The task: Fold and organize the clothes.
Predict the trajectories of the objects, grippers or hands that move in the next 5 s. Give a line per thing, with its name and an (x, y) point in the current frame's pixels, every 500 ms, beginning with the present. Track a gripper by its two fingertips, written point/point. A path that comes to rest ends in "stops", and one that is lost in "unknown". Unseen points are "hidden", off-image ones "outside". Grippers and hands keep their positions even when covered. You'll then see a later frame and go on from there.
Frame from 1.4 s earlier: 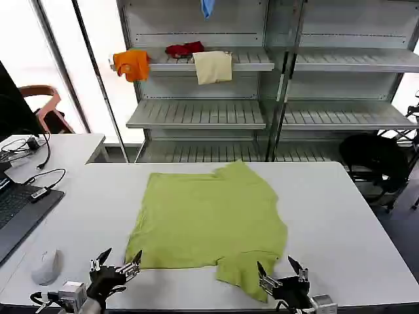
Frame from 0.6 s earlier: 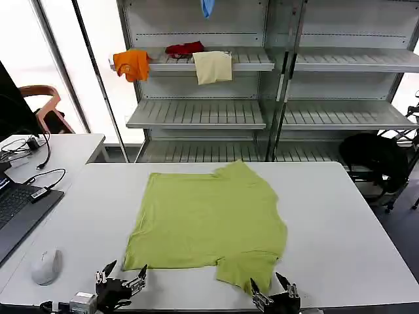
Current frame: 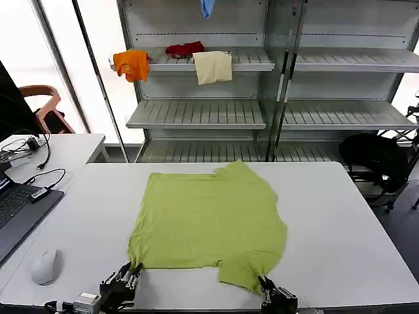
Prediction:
green t-shirt: (211, 224) (211, 217) (211, 210) (211, 205) stops
robot's left gripper: (135, 262)/(135, 262) (135, 254)/(135, 254) (135, 233)/(135, 233) (136, 227)/(137, 227) (138, 222)/(138, 222) (126, 215)/(149, 217) (121, 212)/(146, 214) (121, 214)/(146, 216) (122, 216)/(146, 219) (124, 220)/(148, 223) (125, 222)/(148, 225)
robot's right gripper: (262, 272)/(262, 272) (266, 261)/(266, 261) (263, 232)/(263, 232) (254, 207)/(254, 207) (251, 199)/(251, 199) (241, 197)/(263, 195) (250, 188)/(273, 186) (264, 185)/(288, 184) (269, 199)/(293, 197) (272, 216)/(295, 214) (275, 219)/(282, 219)

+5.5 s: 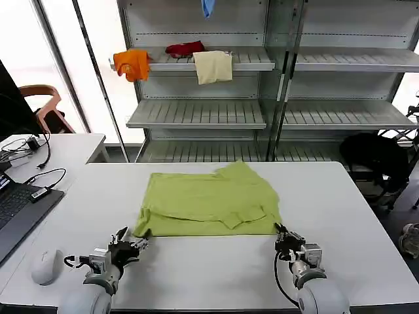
green t-shirt: (210, 202) (211, 203) (207, 211) (201, 230) (198, 238) stops
robot's left gripper: (138, 227)/(138, 228) (140, 230)/(140, 230) (132, 235)/(132, 235) (119, 259)/(119, 259) (99, 271)/(127, 270) (99, 252)/(128, 251) (119, 207)/(144, 210) (120, 197)/(142, 201) (125, 199)/(145, 202) (125, 199)/(145, 202) (138, 203)/(138, 203)
robot's right gripper: (278, 223)/(278, 223) (277, 223)/(277, 223) (280, 231)/(280, 231) (278, 254)/(278, 254) (266, 264)/(292, 261) (262, 238)/(288, 234) (243, 194)/(265, 190) (237, 186)/(257, 182) (233, 184)/(252, 181) (236, 189)/(241, 188) (237, 190)/(237, 190)

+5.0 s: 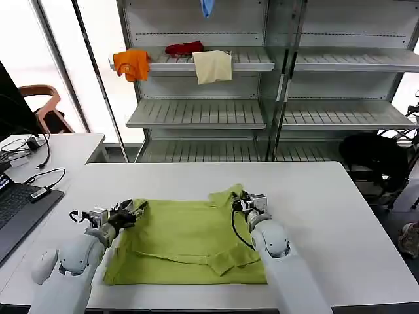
green t-shirt: (198, 239) (198, 240) (198, 238) (197, 245) (196, 251) stops
robot's left gripper: (138, 203)/(138, 203) (142, 205)/(142, 205) (139, 199)/(139, 199) (138, 205)/(138, 205) (137, 222)/(137, 222) (134, 227)/(134, 227) (124, 226)/(145, 235) (118, 221)/(141, 228) (109, 234)/(134, 234) (110, 242)/(130, 240) (123, 245)/(123, 245)
robot's right gripper: (237, 190)/(237, 190) (237, 189)/(237, 189) (242, 185)/(242, 185) (243, 203)/(243, 203) (246, 221)/(246, 221) (247, 228)/(247, 228) (239, 235)/(261, 228) (251, 217)/(276, 210) (263, 184)/(289, 180) (265, 179)/(291, 176) (264, 179)/(290, 175)

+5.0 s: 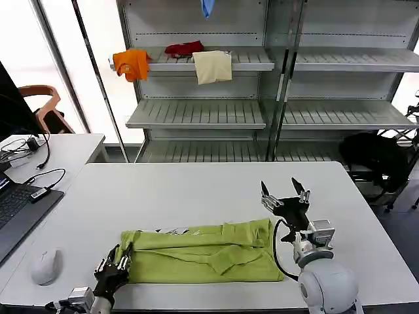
green t-shirt: (198, 254) (195, 252) (151, 249) (132, 246) (138, 244) (148, 246) stops
robot's left gripper: (123, 245)/(123, 245) (121, 238)/(121, 238) (83, 224)/(83, 224) (39, 213)/(39, 213) (107, 209)/(107, 209) (158, 218)/(158, 218) (164, 223)/(188, 229) (180, 231)/(204, 237) (157, 214)/(183, 219) (101, 222)/(126, 222) (102, 231)/(126, 230)
robot's right gripper: (264, 179)/(290, 175) (264, 181)/(289, 178) (265, 183)/(290, 180) (265, 185)/(290, 182) (266, 188)/(291, 185) (266, 189)/(291, 186) (266, 190)/(290, 186) stops

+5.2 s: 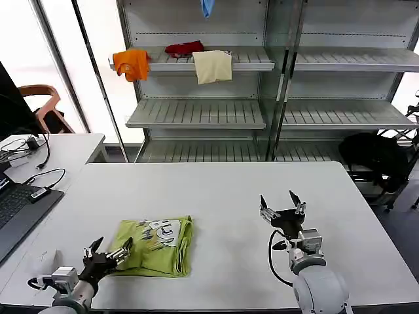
green t-shirt: (149, 247) (150, 247) (151, 247) (146, 247) (121, 239) (65, 215) (101, 224) (124, 228) (149, 231) stops
robot's left gripper: (104, 234)/(128, 233) (110, 239)/(133, 238) (125, 240)/(126, 240) (120, 236)/(120, 236) (100, 225)/(100, 225) (52, 196)/(53, 196) (92, 194)/(93, 194) (161, 213)/(168, 218) (186, 218)/(206, 233) (156, 197)/(182, 208) (114, 185)/(143, 191)
robot's right gripper: (263, 192)/(288, 188) (264, 192)/(288, 188) (264, 192)/(288, 188) (264, 191)/(288, 187) (264, 191)/(289, 187) (263, 191)/(288, 187) (262, 185)/(288, 181) (264, 188)/(290, 184) (253, 196)/(278, 192) (221, 213)/(244, 210) (192, 227)/(213, 225)

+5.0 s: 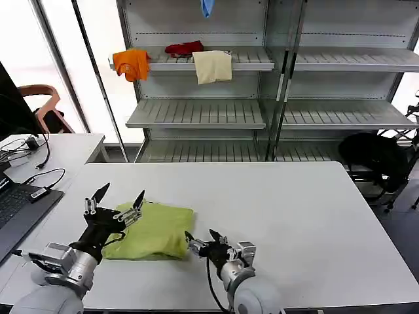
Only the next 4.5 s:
green t-shirt: (149, 231) (150, 231) (162, 229) (196, 226) (209, 226) stops
robot's left gripper: (114, 185)/(143, 191) (103, 184)/(133, 189) (100, 186)/(130, 189) (105, 189)/(134, 192) (103, 191)/(132, 194) (104, 192)/(133, 195) (104, 194)/(132, 196) (102, 196)/(130, 198) (100, 200)/(127, 201) (100, 206)/(125, 207)
robot's right gripper: (192, 227)/(213, 225) (185, 231)/(185, 231) (190, 225)/(190, 225) (224, 212)/(224, 212) (236, 209)/(256, 210) (229, 211)/(251, 206) (227, 231)/(249, 222) (226, 232)/(247, 224) (257, 211)/(281, 205) (296, 206)/(321, 202)

